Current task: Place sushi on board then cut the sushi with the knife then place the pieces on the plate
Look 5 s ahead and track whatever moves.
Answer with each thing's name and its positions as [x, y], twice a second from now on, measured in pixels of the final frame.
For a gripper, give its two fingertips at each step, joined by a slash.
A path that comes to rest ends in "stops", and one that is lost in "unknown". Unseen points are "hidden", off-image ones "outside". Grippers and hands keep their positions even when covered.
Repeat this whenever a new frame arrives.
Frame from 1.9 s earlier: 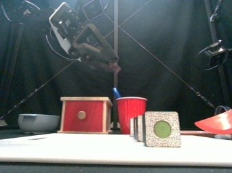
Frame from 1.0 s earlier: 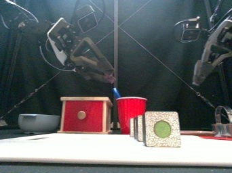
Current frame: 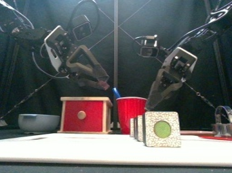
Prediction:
sushi piece with green centre: [146, 128] [146, 128] [146, 128] [146, 128] [146, 128] [146, 128] [146, 128] [146, 128] [146, 128] [146, 128] [150, 121]
robot's left gripper: [99, 81]/[98, 69] [95, 85]/[94, 74] [95, 85]/[94, 74] [95, 85]/[94, 74] stops
robot's right gripper: [154, 91]/[150, 99] [143, 106]/[141, 112] [145, 109]/[144, 113] [156, 91]/[159, 96] [162, 119]/[167, 121] [161, 112]/[167, 116] [162, 84]/[160, 94] [158, 86]/[154, 95] [153, 93]/[150, 102] [150, 98]/[147, 108] [152, 110]/[149, 115]

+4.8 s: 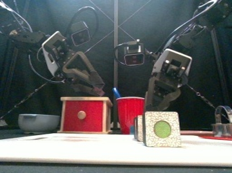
sushi piece with green centre: [146, 128] [155, 112] [173, 102] [179, 120] [181, 127] stops
sushi piece with red centre: [150, 129] [150, 129] [150, 129] [150, 129] [150, 129] [150, 129] [150, 129] [150, 129] [155, 120] [164, 106] [178, 109]
robot's right gripper: [152, 105]/[148, 113] [157, 98]/[155, 104] [171, 94]/[175, 98] [177, 112]/[181, 114] [176, 118]/[182, 121] [168, 86]/[169, 95] [165, 67]/[157, 85] [163, 91]/[154, 104] [153, 105]/[148, 112] [154, 87]/[155, 93] [177, 103]/[182, 106]

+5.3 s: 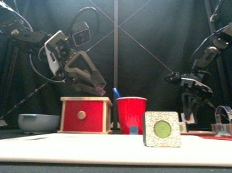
sushi piece with red centre: [189, 118] [195, 127] stops
sushi piece with green centre: [162, 129] [162, 129] [162, 129] [162, 129] [162, 129] [162, 129] [162, 129] [171, 107] [183, 100] [195, 112] [201, 121]
robot's left gripper: [96, 87]/[95, 75] [96, 87]/[96, 75] [96, 87]/[96, 75] [95, 88]/[95, 76] [96, 90]/[96, 79] stops
robot's right gripper: [184, 110]/[189, 113] [190, 120]/[197, 123] [182, 98]/[188, 103] [175, 57]/[171, 74] [181, 57]/[168, 81] [171, 80]/[158, 102] [161, 95]/[150, 112] [162, 84]/[158, 94] [174, 91]/[178, 95] [186, 104]/[192, 107] [192, 114]/[199, 116]

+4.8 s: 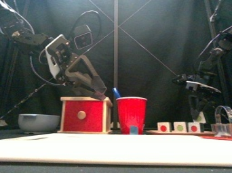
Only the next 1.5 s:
sushi piece with green centre: [199, 118] [204, 124] [204, 128] [204, 128]
robot's right gripper: [191, 112]/[197, 114] [196, 119]/[203, 121] [194, 119]/[204, 122] [182, 103]/[191, 107]

